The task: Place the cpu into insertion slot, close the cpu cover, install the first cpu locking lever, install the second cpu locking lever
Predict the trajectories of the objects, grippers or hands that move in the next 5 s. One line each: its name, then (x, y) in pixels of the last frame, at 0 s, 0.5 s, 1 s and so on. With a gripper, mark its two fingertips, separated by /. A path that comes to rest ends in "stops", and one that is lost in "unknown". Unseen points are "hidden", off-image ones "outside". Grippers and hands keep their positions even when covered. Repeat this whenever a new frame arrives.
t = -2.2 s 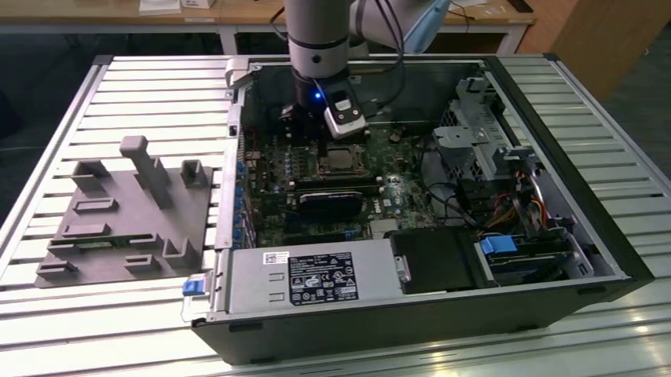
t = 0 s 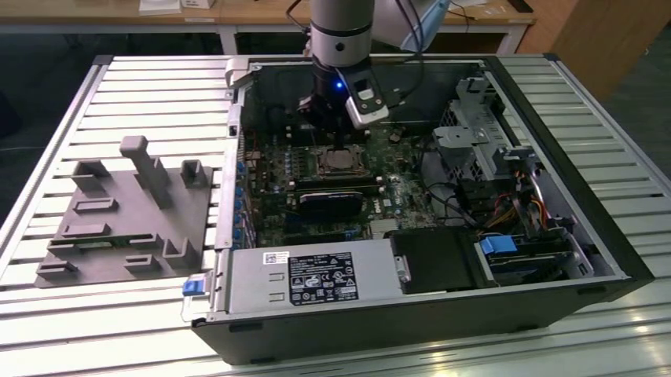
gripper: (341, 146)/(340, 146) (341, 143)/(341, 143) (343, 143)/(342, 143) (343, 142)/(343, 142) (343, 142)/(343, 142) (343, 142)/(343, 142) (343, 142)/(343, 142) (335, 142)/(335, 142) (327, 142)/(326, 142) (320, 143)/(320, 142) (315, 143)/(314, 143)

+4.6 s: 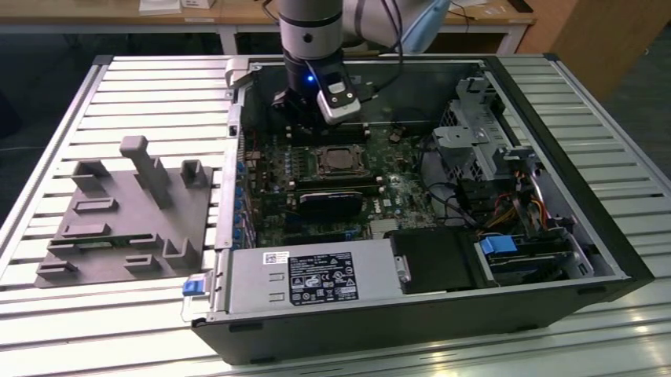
gripper: (319, 143)/(319, 143) (313, 143)/(313, 143) (309, 141)/(308, 141) (305, 137)/(305, 137) (303, 131)/(303, 131) (302, 125)/(302, 125) (302, 125)/(302, 125) (305, 125)/(305, 125) (311, 125)/(311, 125) (318, 125)/(318, 125) (325, 124)/(325, 124)

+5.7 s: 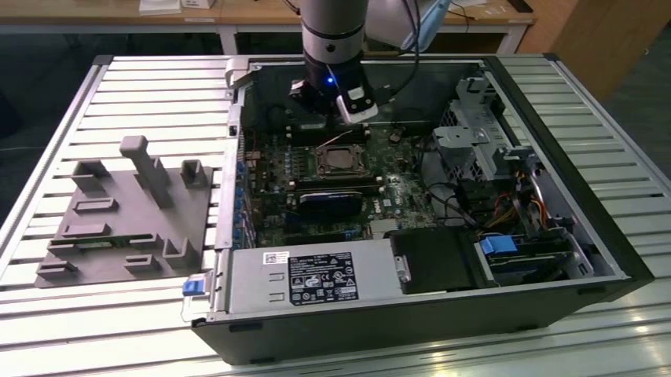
gripper: (333, 124)/(333, 124) (337, 124)/(336, 124) (340, 125)/(340, 125) (340, 127)/(340, 127) (340, 131)/(340, 131) stops

